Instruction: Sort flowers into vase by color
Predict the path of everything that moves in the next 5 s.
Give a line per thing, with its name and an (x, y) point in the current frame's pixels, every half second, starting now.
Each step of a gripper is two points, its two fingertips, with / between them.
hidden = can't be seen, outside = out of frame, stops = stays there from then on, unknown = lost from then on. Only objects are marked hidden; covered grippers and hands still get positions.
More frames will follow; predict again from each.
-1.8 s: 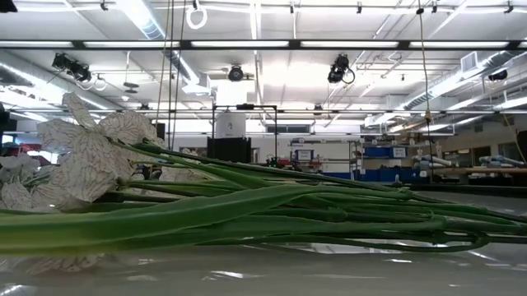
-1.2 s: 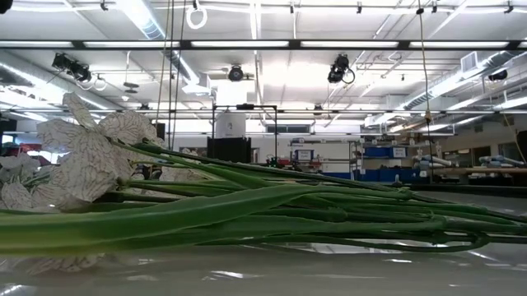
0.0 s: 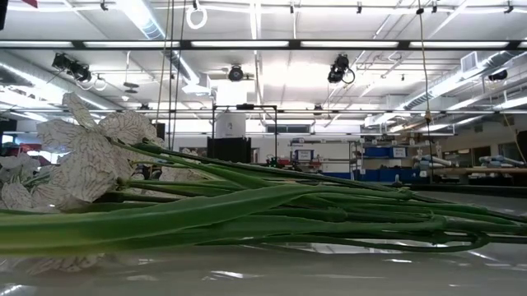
small white flower stem: (29, 174) (29, 174) (29, 174) (29, 174) (29, 174) (29, 174) (29, 174) (29, 174) hidden (177, 72) hidden
robot's left gripper: outside outside outside (144, 89)/(150, 81) (63, 126)/(73, 122) (14, 146)/(47, 144) (2, 175)/(72, 176) outside/(39, 212) (45, 206)/(49, 206) (153, 127)/(154, 125) (133, 11)/(132, 10)

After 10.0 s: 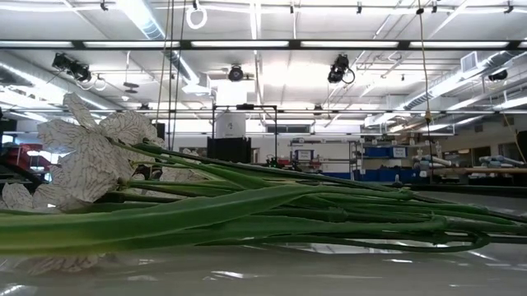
small white flower stem: hidden hidden (66, 3) (67, 4) (68, 4) (69, 4) (72, 5) (78, 4) (79, 4) (73, 5) (67, 5)
robot's left gripper: outside outside outside outside outside outside outside (233, 27)/outside (281, 109)/(273, 87) (270, 150)/(247, 117) (260, 195)/(242, 186)
robot's right gripper: outside outside outside outside outside (253, 90)/(258, 109) (305, 157)/(307, 187) (295, 188)/(304, 200) (307, 159)/(315, 168) (307, 150)/(315, 158) (305, 150)/(313, 158)

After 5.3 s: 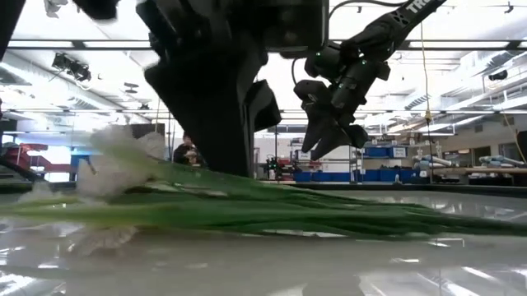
white lily bunch with long green leaves: (232, 197) (231, 173) (237, 184) (239, 187) (239, 187) (237, 187) (235, 188) (233, 189) (235, 189) (241, 188) (234, 146)
small white flower stem: (66, 5) (80, 5) stops
robot's left gripper: (247, 194)/(246, 194) (259, 146)/(259, 146) (247, 142)/(252, 143) (274, 44)/(288, 28) outside outside outside outside outside outside outside
robot's right gripper: (305, 150)/(313, 158) (301, 127)/(304, 140) (306, 126)/(301, 140) (328, 144)/(312, 156) (306, 148)/(299, 154) (267, 110)/(276, 119) (263, 170)/(268, 179) (269, 201)/(268, 203) (263, 149)/(264, 162) (279, 205)/(274, 207) (261, 167)/(262, 168)

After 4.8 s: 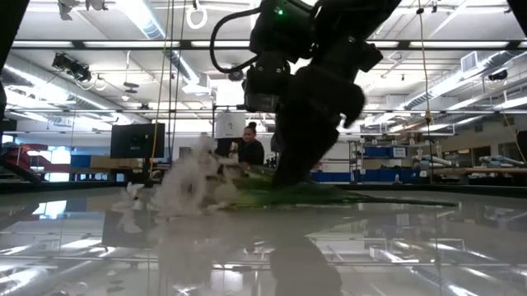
white lily bunch with long green leaves: (243, 186) (221, 86) (262, 12) hidden hidden hidden hidden hidden hidden hidden hidden
robot's right gripper: (277, 197)/(277, 197) (231, 101)/(231, 101) outside/(253, 1) outside outside outside outside outside outside outside outside

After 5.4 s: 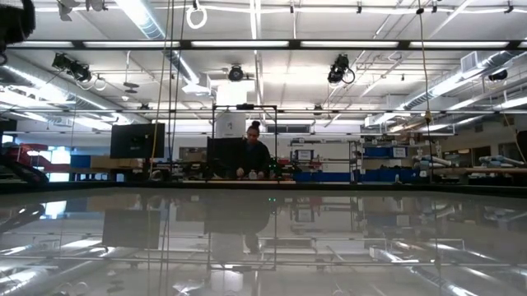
small white flower stem: (80, 5) (77, 7) (78, 6) (80, 5) (84, 6) (84, 6) (86, 6) (92, 6) (95, 6) (91, 5) (87, 5)

